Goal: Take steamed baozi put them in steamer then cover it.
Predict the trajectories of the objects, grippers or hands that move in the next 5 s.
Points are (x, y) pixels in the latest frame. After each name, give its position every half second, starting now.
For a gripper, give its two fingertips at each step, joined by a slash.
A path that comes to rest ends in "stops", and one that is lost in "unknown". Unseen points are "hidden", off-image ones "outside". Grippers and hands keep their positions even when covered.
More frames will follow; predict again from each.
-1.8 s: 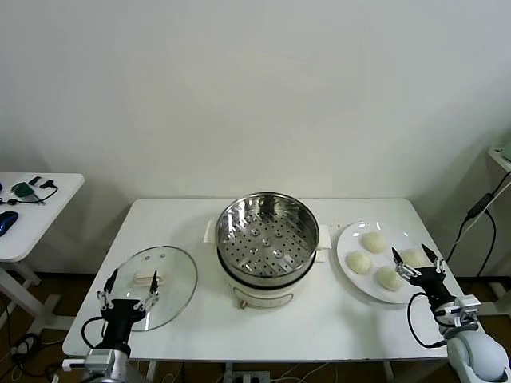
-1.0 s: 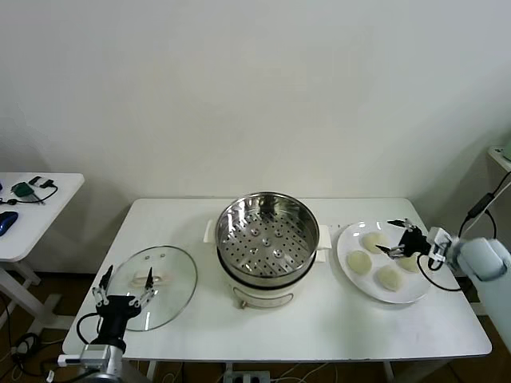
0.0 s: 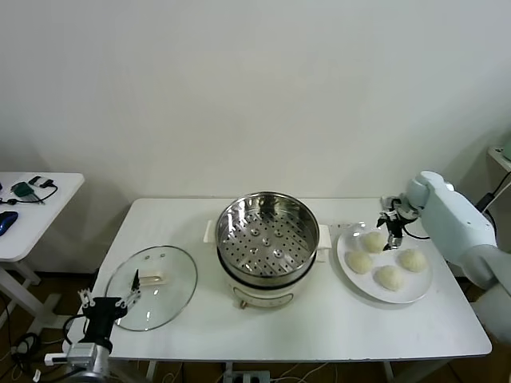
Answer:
white baozi: (374, 242) (374, 242) (374, 240) (370, 222) (344, 185) (295, 185) (269, 208) (266, 223) stops
robot's left gripper: (97, 268)/(136, 269) (96, 268)/(135, 269) (96, 268)/(135, 270) (91, 270)/(131, 271) (94, 273)/(134, 274) (95, 274)/(135, 275) (90, 278)/(131, 278) (91, 281)/(131, 281) stops
robot's right gripper: (376, 233)/(382, 256) (377, 235)/(383, 257) (376, 234)/(382, 253) (368, 199)/(378, 218) (316, 166)/(334, 182) (266, 191)/(289, 198) (257, 218)/(279, 219) (254, 222)/(283, 223) (275, 200)/(305, 206) (341, 199)/(359, 225) (370, 240)/(378, 267)

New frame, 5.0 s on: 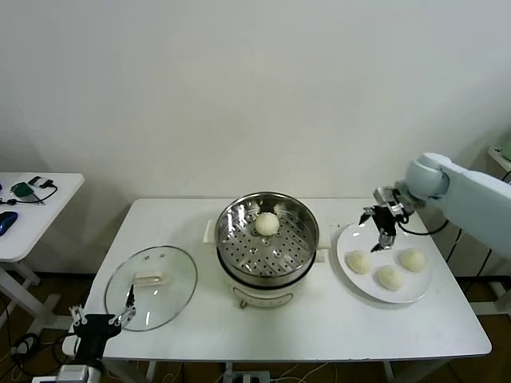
white baozi: (359, 262) (359, 262) (359, 262) (360, 254) (347, 215) (313, 202) (273, 218) (247, 233) (244, 245) stops
robot's left gripper: (91, 282)/(132, 284) (89, 286)/(130, 287) (87, 286)/(128, 287) (83, 287)/(125, 287) (82, 288)/(124, 287) (89, 283)/(131, 282) (91, 283)/(133, 283) stops
robot's right gripper: (370, 240)/(378, 267) (368, 249)/(373, 274) (360, 255)/(364, 277) (361, 246)/(364, 264) (341, 191)/(344, 210) (277, 180)/(280, 201) (251, 214)/(255, 235) (245, 234)/(249, 255) (249, 225)/(254, 252) (308, 199)/(315, 226) (374, 235)/(381, 262)

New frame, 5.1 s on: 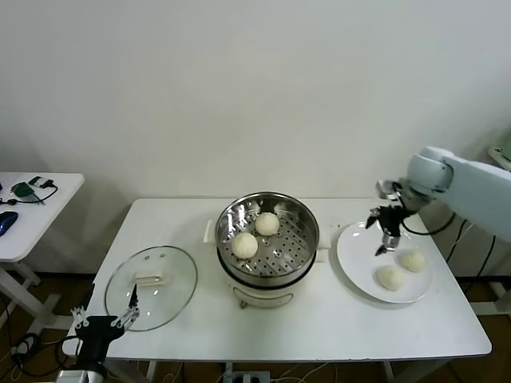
white baozi: (390, 278) (390, 278) (390, 278) (391, 275) (378, 230) (330, 205) (296, 230) (273, 259) (271, 260) stops
robot's right gripper: (381, 243)/(389, 271) (398, 264)/(406, 291) (389, 267)/(396, 293) (390, 267)/(397, 287) (366, 213)/(382, 230) (306, 204)/(330, 212) (267, 248)/(292, 248) (262, 267)/(287, 265) (260, 258)/(292, 256) (287, 212)/(318, 223) (364, 207)/(380, 234)

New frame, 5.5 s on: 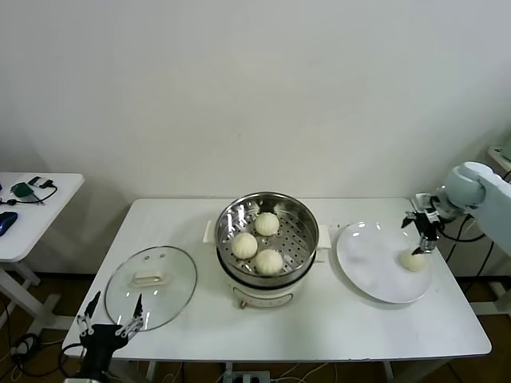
white baozi: (413, 259) (413, 259) (413, 259) (399, 237) (386, 214) (345, 197) (304, 201) (292, 229) (290, 235) stops
robot's left gripper: (100, 291)/(141, 293) (98, 295)/(139, 297) (98, 295)/(139, 297) (98, 294)/(139, 296) (102, 292)/(142, 294) (113, 288)/(153, 292) (119, 285)/(159, 290) (117, 282)/(157, 287) (116, 280)/(155, 285) (116, 279)/(156, 284) (114, 276)/(154, 281)
robot's right gripper: (410, 235)/(419, 262) (415, 249)/(421, 275) (413, 251)/(420, 276) (413, 252)/(418, 271) (395, 216)/(397, 234) (336, 176)/(338, 196) (302, 206)/(305, 227) (292, 226)/(296, 246) (292, 224)/(296, 250) (292, 214)/(295, 241) (302, 186)/(300, 215)

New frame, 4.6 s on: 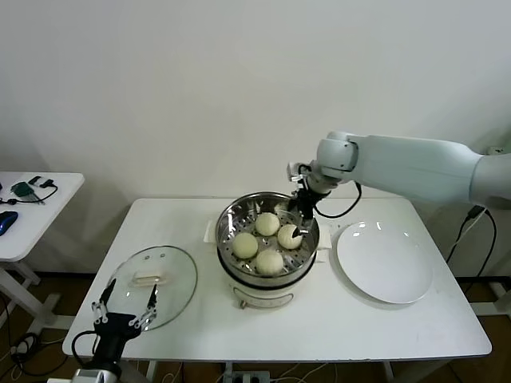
glass lid with white handle: (151, 288) (151, 288) (151, 288) (151, 288) (151, 288) (151, 288) (151, 288) (151, 287) (146, 283) (130, 273) (134, 246)
robot's left gripper: (116, 278)/(155, 283) (114, 275)/(154, 280) (105, 266)/(148, 273) (104, 255)/(137, 272) (136, 263)/(145, 285) (150, 265)/(154, 285) (147, 255)/(150, 275) (144, 249)/(148, 265) (146, 253)/(148, 258) (132, 245)/(133, 247) (112, 213)/(113, 215)
robot's right gripper: (292, 209)/(295, 236) (308, 180)/(303, 209) (338, 172)/(321, 195) (370, 190)/(345, 203) (397, 226)/(369, 232) (402, 240)/(373, 244) (405, 246)/(376, 249) (403, 250)/(374, 252) (400, 251)/(371, 254) (402, 249)/(373, 253) (400, 246)/(371, 251)

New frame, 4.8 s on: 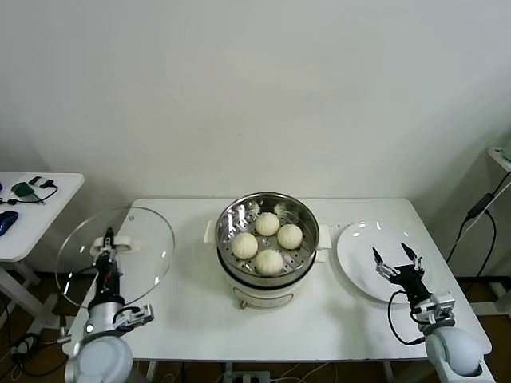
glass lid with white handle: (115, 259) (164, 228) (232, 226) (244, 228) (257, 231) (267, 233) stops
robot's left gripper: (112, 229)/(113, 231) (152, 196)/(153, 198) (225, 193)/(225, 195) (259, 197)/(260, 199) (266, 200)/(266, 202) (264, 202)/(264, 204) (264, 204)/(265, 206) (259, 203)/(260, 209) (257, 197)/(261, 217) (239, 198)/(250, 223) (161, 214)/(190, 232)

